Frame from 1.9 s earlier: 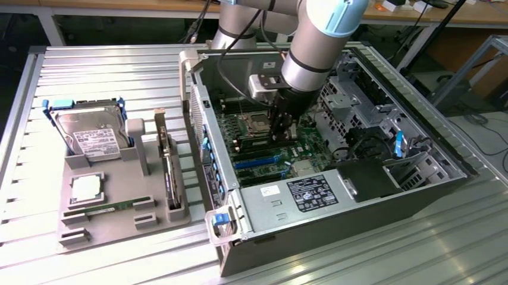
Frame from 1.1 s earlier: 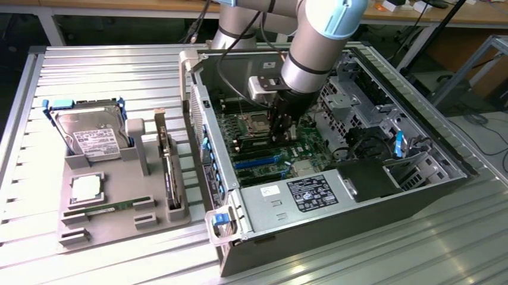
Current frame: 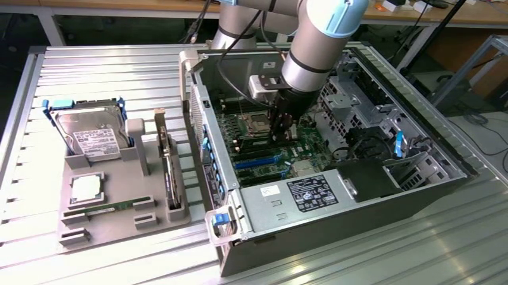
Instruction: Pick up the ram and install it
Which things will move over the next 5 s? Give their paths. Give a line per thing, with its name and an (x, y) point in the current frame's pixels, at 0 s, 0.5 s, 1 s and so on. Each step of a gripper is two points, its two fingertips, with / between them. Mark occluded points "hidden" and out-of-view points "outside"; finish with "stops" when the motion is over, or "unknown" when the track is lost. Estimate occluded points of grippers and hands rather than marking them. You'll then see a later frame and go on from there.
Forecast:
gripper: (271, 141)/(272, 142) (271, 141)/(272, 142) (271, 141)/(272, 143) (271, 142)/(271, 144) (270, 140)/(272, 145) (275, 131)/(276, 133) (277, 124)/(277, 124) (277, 124)/(277, 124) (277, 124)/(277, 124) (283, 123)/(283, 123) (291, 128)/(291, 128)

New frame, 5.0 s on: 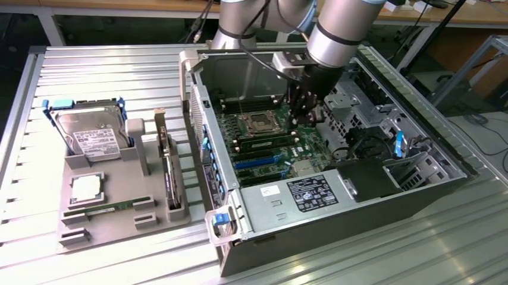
gripper: (291, 128)/(291, 128) (294, 133)/(294, 133) (296, 133)/(296, 133) (294, 136)/(294, 136) (293, 136)/(293, 136) (286, 135)/(286, 135) (275, 135)/(275, 135) (262, 136)/(262, 136) (248, 138)/(248, 138) (247, 142)/(247, 142) (246, 144)/(246, 144)

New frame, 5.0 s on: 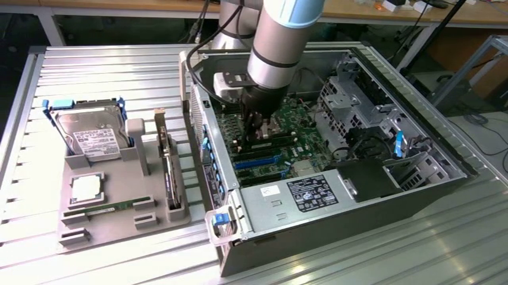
gripper: (246, 144)/(246, 144) (249, 140)/(249, 140) (265, 138)/(265, 138) (279, 135)/(279, 136) (293, 132)/(293, 132) (298, 121)/(298, 121) (302, 111)/(302, 112) (304, 107)/(304, 107) stops

